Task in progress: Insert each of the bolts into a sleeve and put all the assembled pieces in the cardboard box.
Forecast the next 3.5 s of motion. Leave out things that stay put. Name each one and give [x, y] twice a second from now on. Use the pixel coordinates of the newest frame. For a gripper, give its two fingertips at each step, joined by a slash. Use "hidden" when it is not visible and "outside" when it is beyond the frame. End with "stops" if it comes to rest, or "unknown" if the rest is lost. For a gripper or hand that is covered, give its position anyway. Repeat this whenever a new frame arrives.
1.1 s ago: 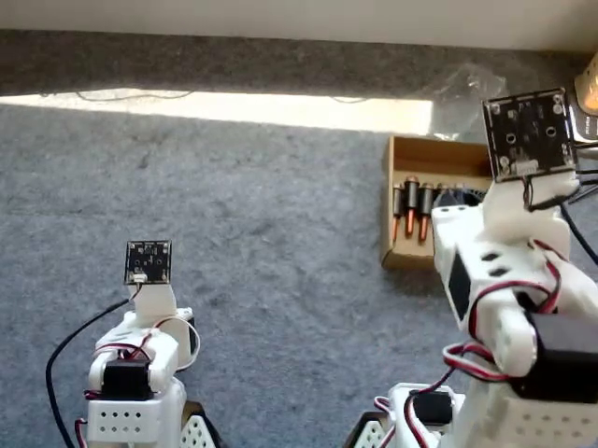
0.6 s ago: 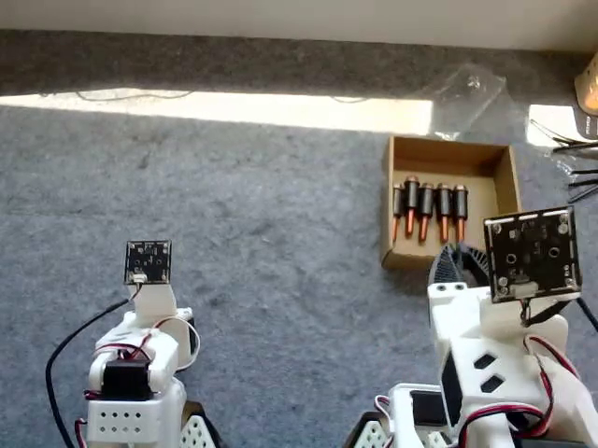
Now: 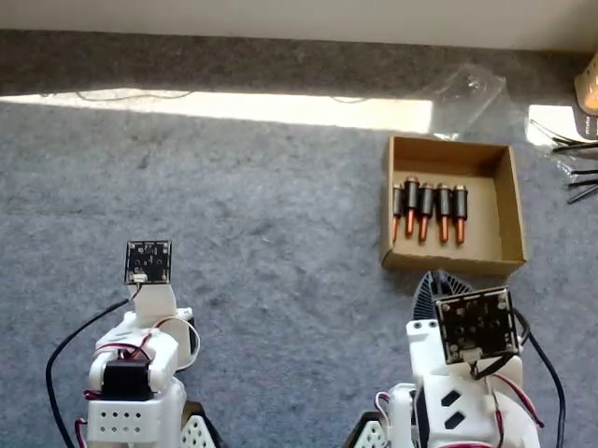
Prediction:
right gripper: [431, 272]/[439, 271] [417, 275]/[425, 273] [410, 295]/[417, 294] [415, 317]/[423, 318] stops

